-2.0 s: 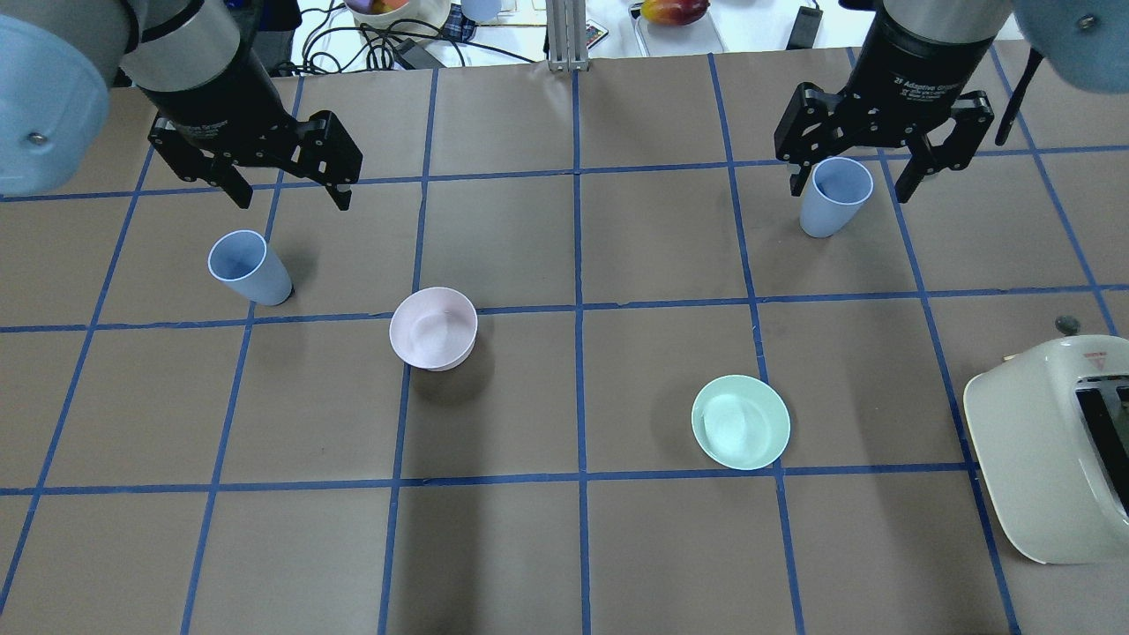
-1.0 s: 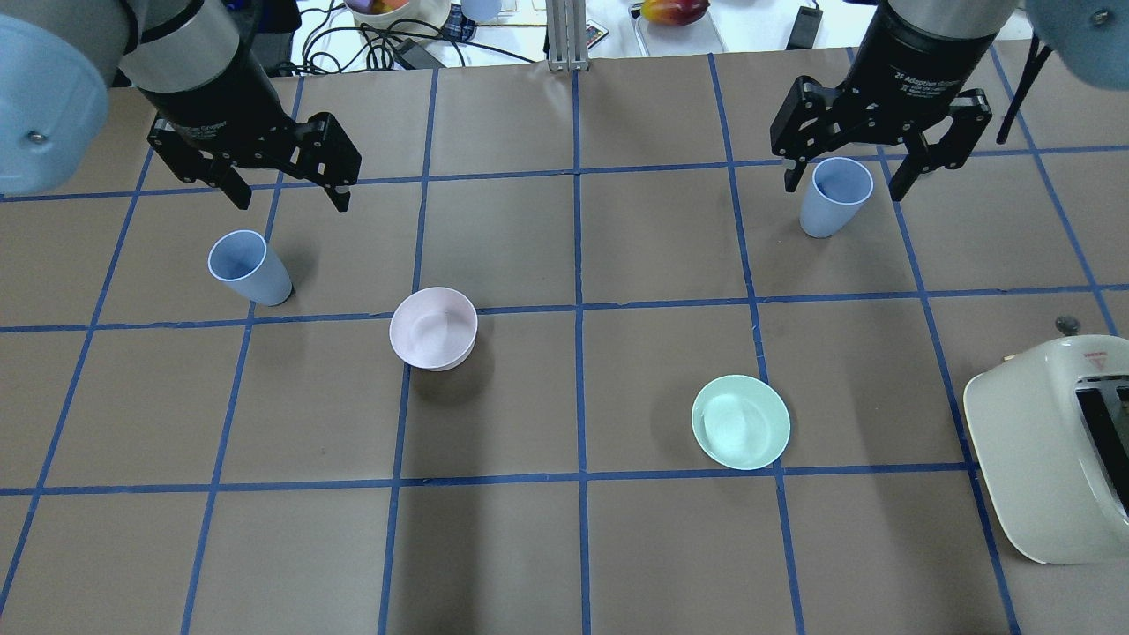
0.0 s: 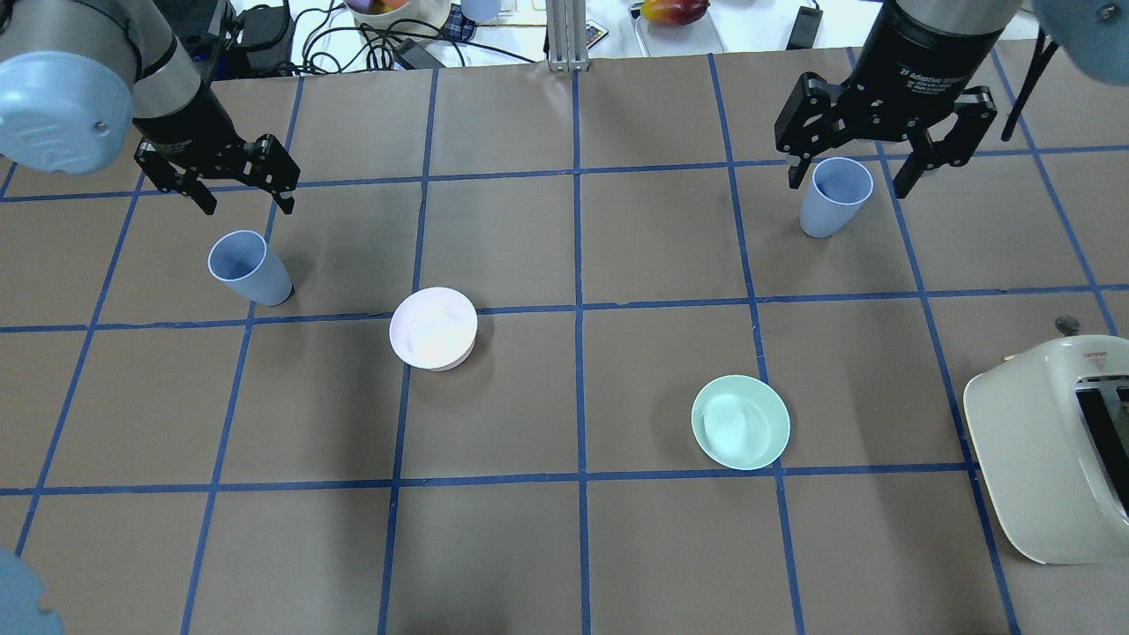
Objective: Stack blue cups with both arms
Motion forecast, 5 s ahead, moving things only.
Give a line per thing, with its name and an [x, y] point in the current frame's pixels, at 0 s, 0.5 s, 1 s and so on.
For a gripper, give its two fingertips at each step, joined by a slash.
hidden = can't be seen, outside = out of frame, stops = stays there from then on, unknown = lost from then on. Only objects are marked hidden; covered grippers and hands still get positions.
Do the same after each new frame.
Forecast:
blue cup: [251, 268] [251, 268] [251, 268] [258, 254] [357, 210] [496, 216] [567, 258] [571, 285] [575, 307] stops
blue cup: [834, 196] [834, 196] [834, 196] [834, 196] [834, 196] [834, 196] [837, 192] [844, 183] [851, 173] [837, 159] [750, 159]
robot's left gripper: [216, 209]/[288, 208] [228, 247]/[289, 245] [255, 267]/[290, 266] [278, 250]/[281, 250] [373, 189]/[376, 189] [530, 196]/[533, 196] [602, 279]/[605, 279] [600, 304]/[604, 305] [556, 252]/[609, 254] [431, 167]/[513, 161] [300, 159]/[386, 150]
robot's right gripper: [796, 182]/[892, 192] [790, 172]/[881, 179] [826, 140]/[911, 145] [864, 114]/[936, 112] [849, 148]/[912, 147] [837, 176]/[898, 176] [840, 187]/[884, 187] [863, 184]/[866, 184] [882, 167]/[885, 167] [883, 151]/[886, 151] [782, 152]/[786, 153]

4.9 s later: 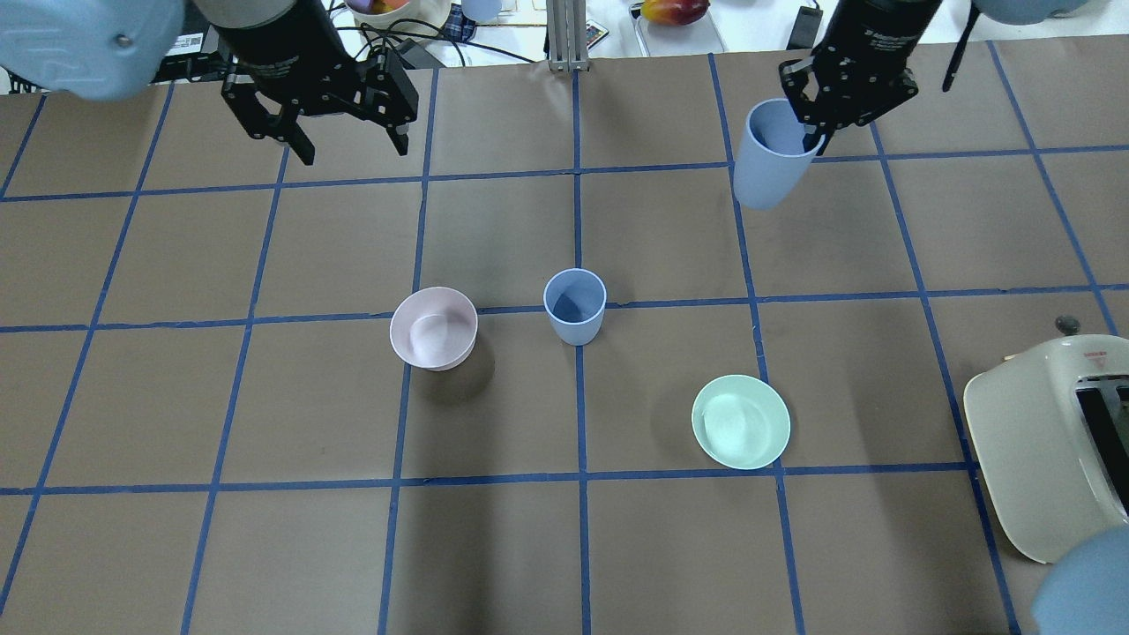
blue cup: [774, 153] [636, 190] [587, 225] [573, 254] [575, 268] [575, 274] [575, 282] stops
robot's left gripper: [314, 159]/[399, 149] [265, 163]/[352, 153] stops
robot's right gripper: [804, 150]/[808, 150] [666, 190]/[670, 190] [608, 225]/[612, 226] [607, 256]/[611, 256] [608, 265]/[611, 266] [607, 271]/[611, 272] [597, 263]/[620, 266] [593, 225]/[669, 235] [695, 204]/[780, 204] [803, 213]/[896, 211] [825, 217]/[920, 216]

